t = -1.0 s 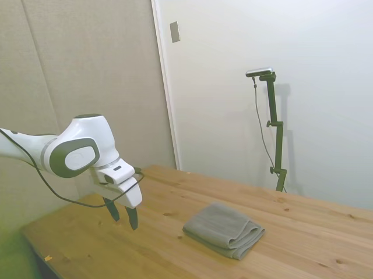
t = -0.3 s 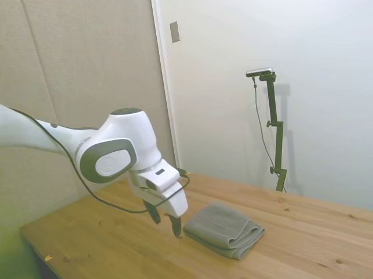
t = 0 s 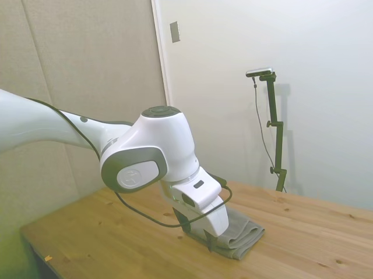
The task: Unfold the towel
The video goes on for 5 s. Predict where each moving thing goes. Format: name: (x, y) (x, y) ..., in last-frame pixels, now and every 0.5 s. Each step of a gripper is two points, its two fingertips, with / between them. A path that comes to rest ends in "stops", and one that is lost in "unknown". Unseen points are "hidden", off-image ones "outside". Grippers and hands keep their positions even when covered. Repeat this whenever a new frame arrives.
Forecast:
gray towel: (224, 230) (224, 230) (224, 230) (224, 230) (224, 230) (224, 230) (223, 228) (221, 226) (220, 224) (212, 221) (210, 224)
gripper: (211, 248)/(190, 230) (234, 256)/(212, 237) (242, 255)/(220, 232) (237, 256)/(216, 233) (238, 253)/(217, 231) (233, 248)/(219, 234) (228, 243)/(224, 240) (222, 222)/(222, 222) (194, 193)/(194, 193) (168, 188)/(168, 188) (157, 193)/(157, 193)

